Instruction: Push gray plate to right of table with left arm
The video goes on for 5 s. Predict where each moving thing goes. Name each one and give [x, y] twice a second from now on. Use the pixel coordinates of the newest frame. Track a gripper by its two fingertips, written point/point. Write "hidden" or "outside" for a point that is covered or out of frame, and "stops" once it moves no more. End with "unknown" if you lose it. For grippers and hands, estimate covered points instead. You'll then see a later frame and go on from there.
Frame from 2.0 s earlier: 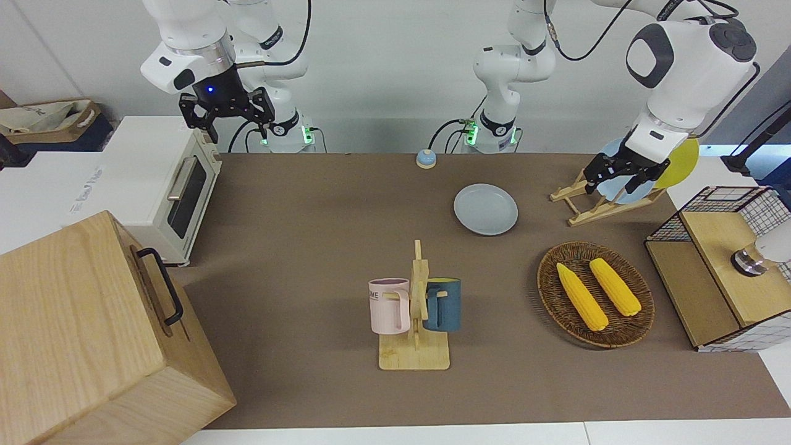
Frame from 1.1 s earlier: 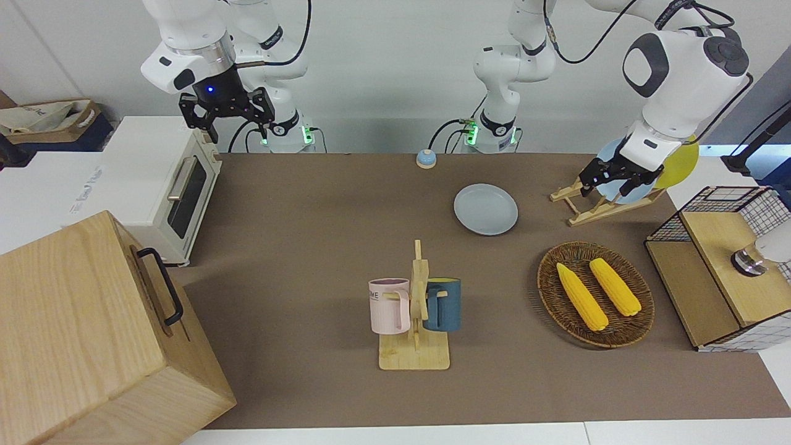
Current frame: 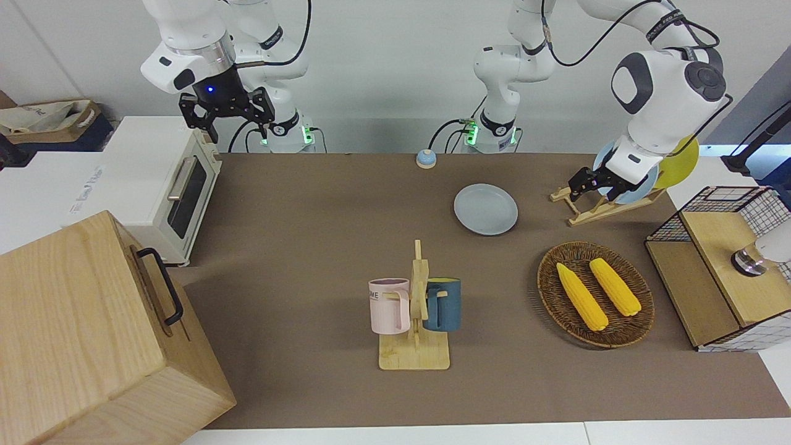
gray plate: [486, 209] [486, 209] [486, 209] [486, 209] [486, 209] [486, 209] [486, 209] [486, 209] [486, 212] [481, 218] [465, 218]
right gripper: [572, 200]/[609, 200] [553, 205]/[589, 205] [541, 206]/[575, 206] [527, 212]/[558, 210] [518, 215]/[545, 213] [515, 216]/[537, 214] [512, 216]/[529, 215] [511, 216]/[522, 215] [511, 216]/[519, 215] [505, 215]/[511, 213] [490, 213]/[495, 212]

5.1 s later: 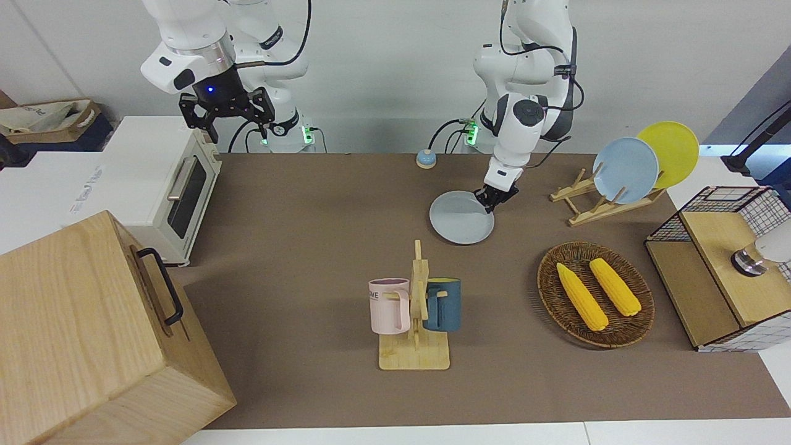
gray plate: [461, 218] [446, 216] [445, 216] [422, 218] [400, 219] [378, 221] [357, 222] [336, 223] [326, 222] [313, 223] [305, 225]
right gripper: [486, 213]/[491, 211] [470, 210]/[476, 209] [468, 210]/[475, 209] [446, 210]/[451, 209] [423, 210]/[428, 209] [401, 210]/[406, 209] [380, 211]/[385, 210] [359, 211]/[364, 210] [349, 210]/[353, 209] [337, 210]/[343, 209] [330, 213]/[335, 210]

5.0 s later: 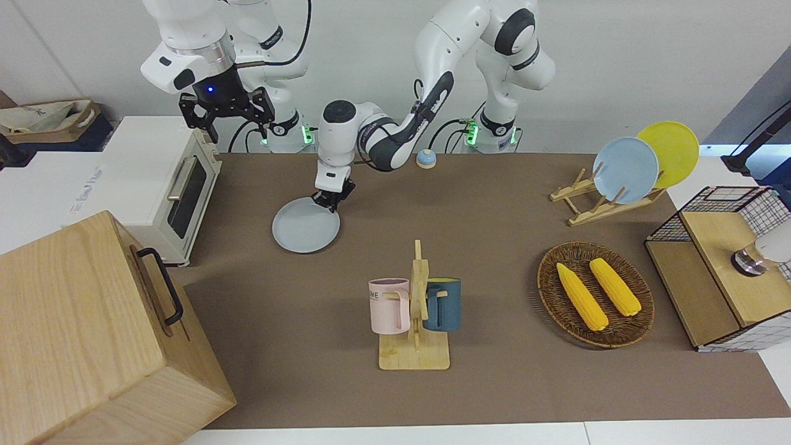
right gripper: [330, 213]/[335, 210] [325, 215]/[344, 206] [324, 215]/[350, 203] [333, 216]/[363, 204] [352, 213]/[384, 201] [371, 210]/[406, 199] [400, 205]/[438, 196] [480, 203]/[520, 196] [532, 200]/[572, 196] [550, 199]/[590, 196] [564, 198]/[603, 197]

